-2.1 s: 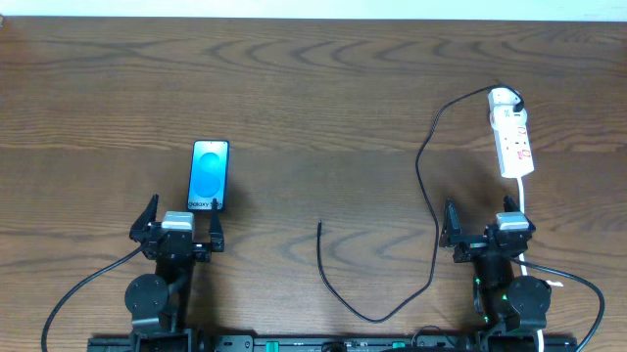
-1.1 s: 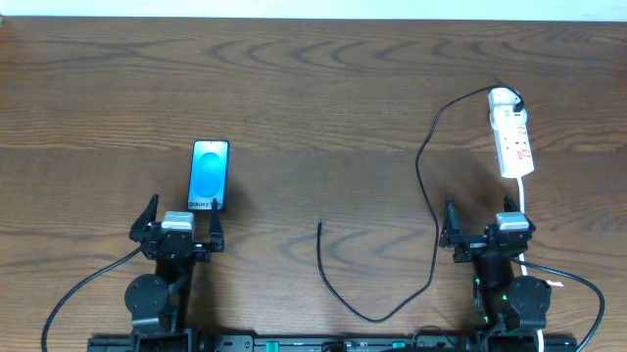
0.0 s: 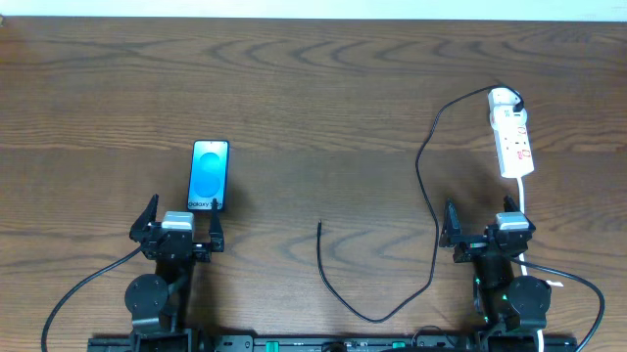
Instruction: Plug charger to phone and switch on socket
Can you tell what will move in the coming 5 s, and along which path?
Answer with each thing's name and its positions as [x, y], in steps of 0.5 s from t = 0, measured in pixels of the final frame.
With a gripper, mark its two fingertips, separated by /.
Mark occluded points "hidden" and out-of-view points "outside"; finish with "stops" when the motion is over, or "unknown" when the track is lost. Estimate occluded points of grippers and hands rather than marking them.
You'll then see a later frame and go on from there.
robot's left gripper: [161, 196]/[215, 202] [161, 196]/[215, 202] [161, 196]/[215, 202] [161, 196]/[215, 201] [162, 197]/[215, 202] [158, 186]/[212, 191] [158, 169]/[212, 175] [158, 157]/[211, 162] [161, 154]/[212, 156] [162, 161]/[211, 161] [163, 163]/[211, 163]

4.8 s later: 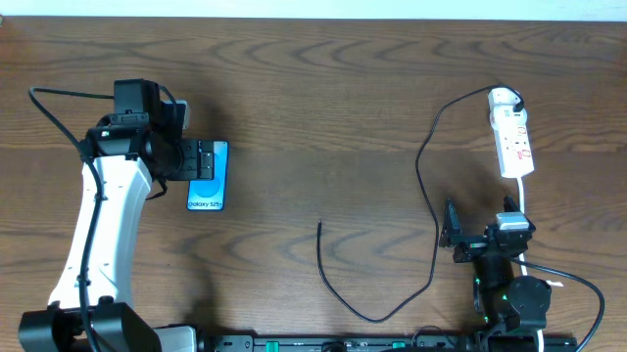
robot's left gripper: [163, 163]/[211, 163] [162, 162]/[211, 163] [163, 157]/[211, 157] [172, 166]/[217, 166] [182, 163]/[227, 166] [181, 164]/[226, 167] [184, 167]/[228, 170] stops

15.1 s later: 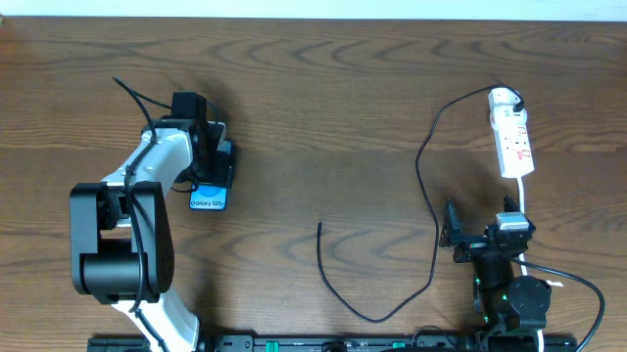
blue-screen Galaxy phone: [211, 175] [210, 175] [209, 174] [208, 173] [206, 162] [211, 163] [208, 171] [209, 180] stops
robot's left gripper: [196, 176]/[228, 180] [196, 176]/[228, 180] [196, 176]/[228, 180] [193, 174]/[225, 178] [192, 164]/[225, 166] [197, 165]/[229, 167] [193, 176]/[226, 178] [193, 180]/[226, 183] stops

